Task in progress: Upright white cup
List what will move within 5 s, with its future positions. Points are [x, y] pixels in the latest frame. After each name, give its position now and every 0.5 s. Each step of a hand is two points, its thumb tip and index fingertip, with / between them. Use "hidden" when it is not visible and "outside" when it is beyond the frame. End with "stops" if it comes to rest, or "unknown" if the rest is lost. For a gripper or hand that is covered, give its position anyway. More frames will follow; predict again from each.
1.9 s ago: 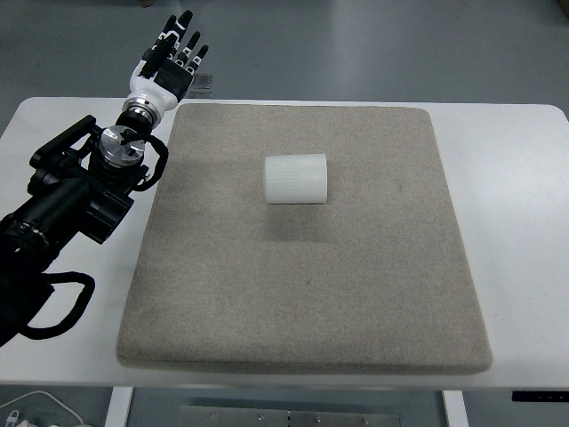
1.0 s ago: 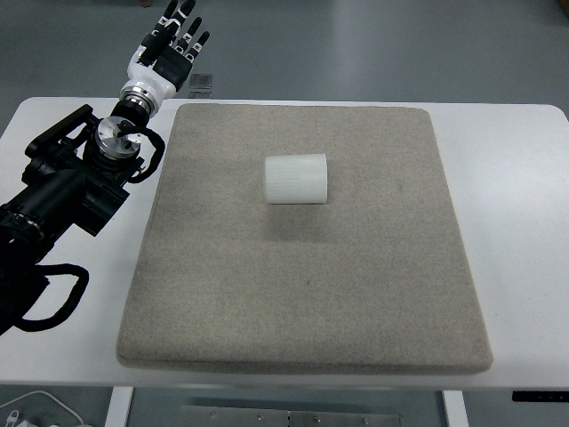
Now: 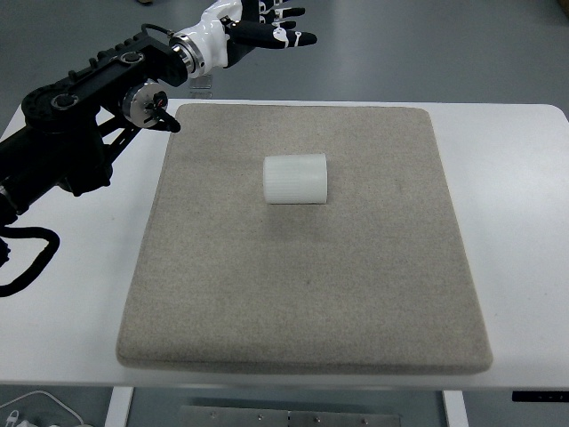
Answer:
white cup: [296, 179] [296, 179] [296, 179] [295, 179] [295, 180] [291, 182] [290, 183] [297, 168] [306, 136] [305, 104] [288, 91]
black and white robot hand: [316, 39]/[294, 0] [300, 132]/[321, 72] [295, 178]/[330, 120] [299, 192]/[334, 140] [297, 202]/[329, 154] [299, 206]/[330, 164] [300, 208]/[331, 168] [309, 191]/[337, 149] [320, 152]/[339, 107] [317, 113]/[329, 63] [295, 96]/[299, 41]

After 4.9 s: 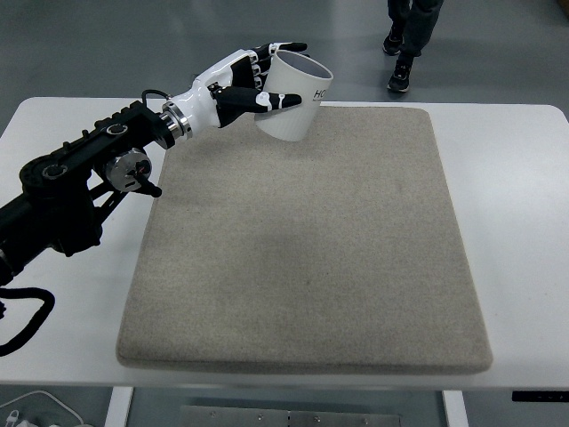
white cup: [293, 95] [262, 73] [251, 100] [243, 125] [250, 141] [253, 148] [256, 149] [254, 152] [252, 158] stops
black and white robot hand: [300, 100]/[307, 46] [267, 81]/[263, 17] [260, 109]/[252, 49] [255, 135]/[245, 79] [264, 150]/[250, 97] [266, 156]/[253, 104] [269, 158]/[253, 102] [271, 154]/[248, 91] [276, 139]/[252, 74] [269, 95]/[240, 31] [248, 42]/[213, 3]

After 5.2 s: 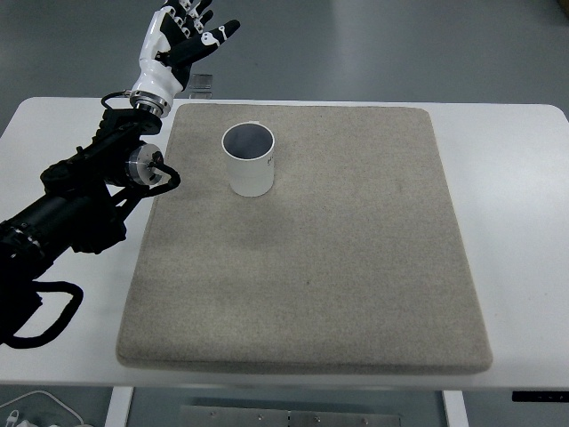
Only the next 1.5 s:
black and white robot hand: [238, 23]/[201, 0] [212, 19]/[172, 4] [198, 17]/[175, 21] [190, 6]/[175, 10]

